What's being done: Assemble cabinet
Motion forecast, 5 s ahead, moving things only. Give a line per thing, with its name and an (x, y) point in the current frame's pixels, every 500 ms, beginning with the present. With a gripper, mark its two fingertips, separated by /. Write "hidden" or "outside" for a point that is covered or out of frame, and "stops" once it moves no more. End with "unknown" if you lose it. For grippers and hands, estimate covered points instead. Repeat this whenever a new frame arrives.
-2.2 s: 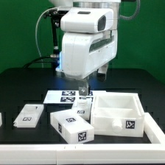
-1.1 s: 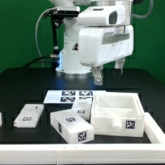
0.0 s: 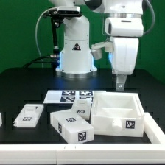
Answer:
white open cabinet body: (117, 114) (117, 114) (117, 114) (117, 114) (117, 114) (115, 110) (110, 102) (103, 98) (96, 94) (100, 88) (113, 86)
gripper: (120, 90)/(115, 82) (120, 91)/(114, 84) (121, 102)/(118, 93) (117, 103)/(116, 95) (117, 101)/(117, 98) (117, 100)/(117, 99) (114, 87)/(115, 87) (114, 88)/(115, 87) (114, 86)/(116, 86) (123, 81)/(127, 81) (132, 82)/(136, 82)

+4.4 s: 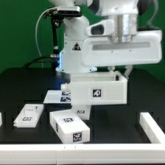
white open cabinet body: (97, 89) (111, 85) (122, 89) (134, 92) (132, 92) (117, 97) (110, 106) (122, 110) (123, 114) (123, 118) (124, 122)
gripper: (118, 83)/(121, 83) (131, 82)/(135, 82) (134, 85)/(137, 86) (134, 90)/(136, 91) (128, 91)/(128, 92) (108, 98)/(108, 99) (107, 107)/(107, 109) (120, 113)/(121, 115) (115, 118)/(116, 120) (123, 128)/(124, 131) (125, 129)/(126, 132)

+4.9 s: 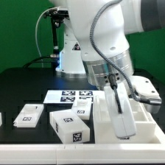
white open cabinet body: (124, 122) (125, 123) (125, 123) (127, 125) (127, 126) (127, 126) stops
gripper: (123, 129)/(124, 131) (127, 133)/(128, 135) (126, 133)/(128, 135) (129, 135)/(129, 137) (128, 136)/(129, 139) (128, 136)/(129, 139) (113, 113)/(121, 127) (102, 108)/(105, 123) (94, 100)/(93, 114) (82, 101)/(92, 113) (76, 104)/(94, 112)

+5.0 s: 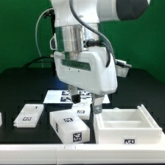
gripper: (76, 104)/(94, 112) (55, 107)/(80, 110) (44, 107)/(80, 103) (37, 107)/(71, 100) (37, 109)/(58, 98) (31, 107)/(39, 94) (29, 106)/(34, 94) (23, 115)/(29, 101) (26, 119)/(34, 103) (16, 117)/(23, 105) (13, 116)/(22, 106)

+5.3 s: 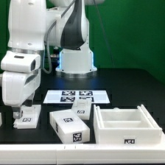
white cabinet door with handle: (28, 117) (28, 117) (27, 117) (42, 102) (66, 91) (76, 93) (92, 95) (100, 96) (111, 96) (118, 95) (119, 95)
gripper: (17, 117)/(26, 107) (19, 118)/(28, 108) (22, 114)/(24, 112) (30, 97)/(32, 97) (65, 88)/(68, 88) (69, 88)/(72, 89) (94, 91)/(96, 92) (101, 89)/(102, 90) (110, 93)/(110, 94) (121, 90)/(121, 92) (122, 91)/(122, 92)

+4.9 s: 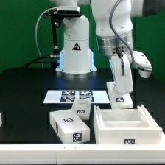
white cabinet door with handle: (120, 96) (119, 94) (117, 94) (123, 93) (130, 91) (135, 89) (135, 90) (131, 91) (126, 92) (125, 92) (125, 93)
gripper: (122, 91)/(122, 92) (120, 89)/(120, 90) (119, 89)/(119, 90) (118, 88)/(119, 89) (133, 88)/(134, 89) (138, 85)/(139, 87) (137, 85)/(138, 87) (133, 84)/(133, 84) (129, 87)/(130, 88) (129, 90)/(129, 91) (131, 90)/(132, 91)

